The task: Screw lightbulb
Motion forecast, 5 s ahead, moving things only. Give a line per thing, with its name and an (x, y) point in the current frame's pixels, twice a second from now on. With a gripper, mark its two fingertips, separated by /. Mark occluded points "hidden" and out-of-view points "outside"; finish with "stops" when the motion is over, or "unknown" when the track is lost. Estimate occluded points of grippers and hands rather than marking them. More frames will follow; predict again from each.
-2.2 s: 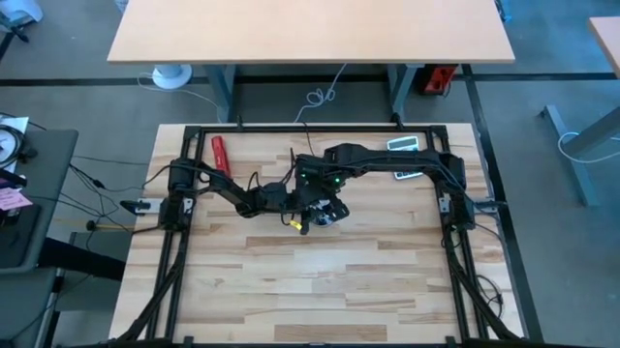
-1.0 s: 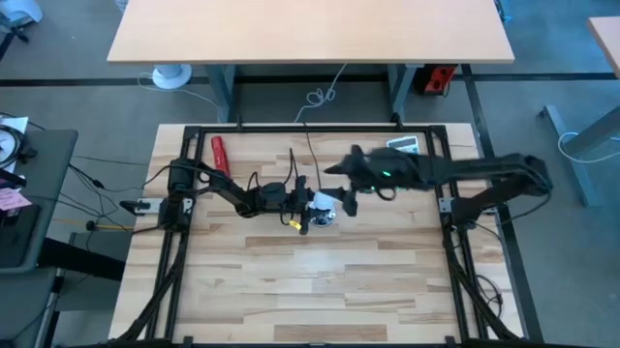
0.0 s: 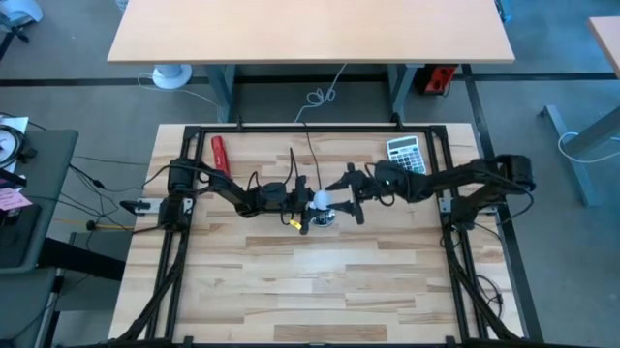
right gripper: (325, 189)/(326, 206) (324, 188)/(328, 205) (320, 189)/(325, 205) (316, 189)/(322, 206) (316, 189)/(314, 207) (330, 190)/(322, 206) (340, 190)/(327, 204) (342, 186)/(334, 204) (332, 175)/(330, 193) (325, 179)/(330, 196) (321, 187)/(331, 203)

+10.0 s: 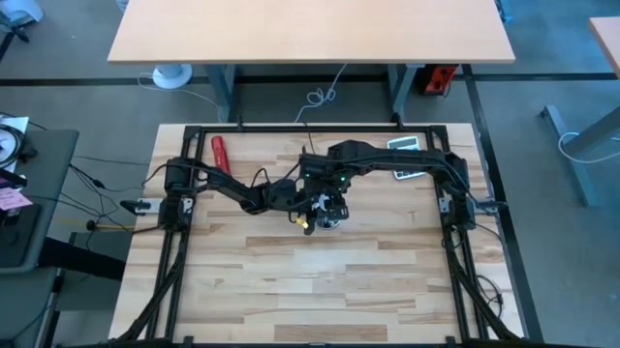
right gripper: (317, 194)/(331, 209) (318, 194)/(331, 209) (322, 193)/(328, 209) (326, 193)/(324, 210) (325, 193)/(326, 211) (316, 196)/(339, 206) (317, 195)/(337, 205) (322, 194)/(330, 209) (329, 193)/(323, 211) (317, 193)/(333, 207) (317, 198)/(337, 209)

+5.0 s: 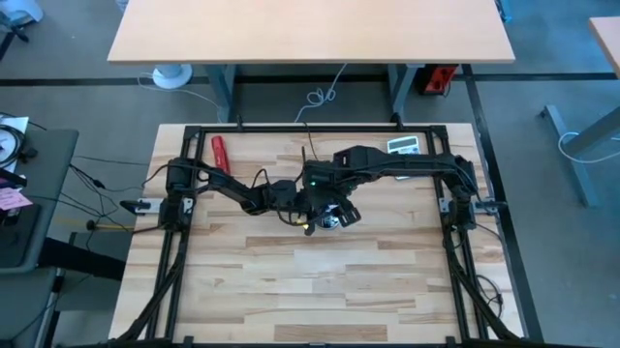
right gripper: (317, 198)/(337, 209) (317, 196)/(334, 209) (320, 195)/(330, 210) (325, 194)/(325, 210) (332, 195)/(320, 211) (337, 201)/(317, 207) (338, 202)/(317, 208) (335, 198)/(320, 214) (329, 196)/(325, 214) (322, 195)/(331, 210) (319, 194)/(333, 208)

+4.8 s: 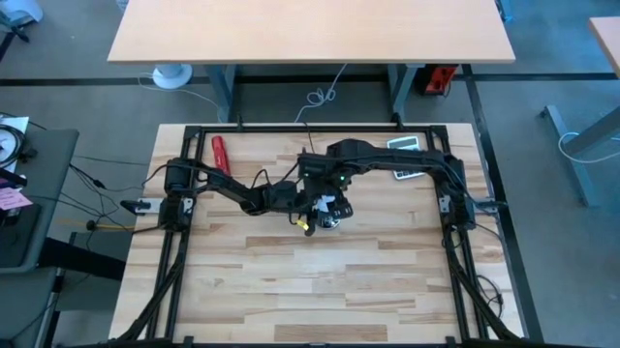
right gripper: (317, 194)/(335, 208) (322, 194)/(329, 209) (326, 194)/(323, 209) (332, 196)/(319, 209) (336, 198)/(319, 209) (336, 196)/(319, 209) (335, 195)/(319, 209) (334, 194)/(319, 209) (326, 191)/(324, 210) (318, 193)/(332, 209) (318, 195)/(332, 209)

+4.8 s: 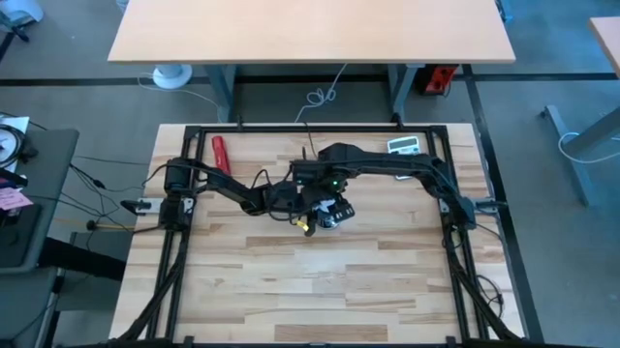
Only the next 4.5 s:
right gripper: (316, 195)/(334, 208) (321, 194)/(327, 211) (333, 197)/(319, 210) (334, 196)/(320, 209) (333, 194)/(321, 209) stops

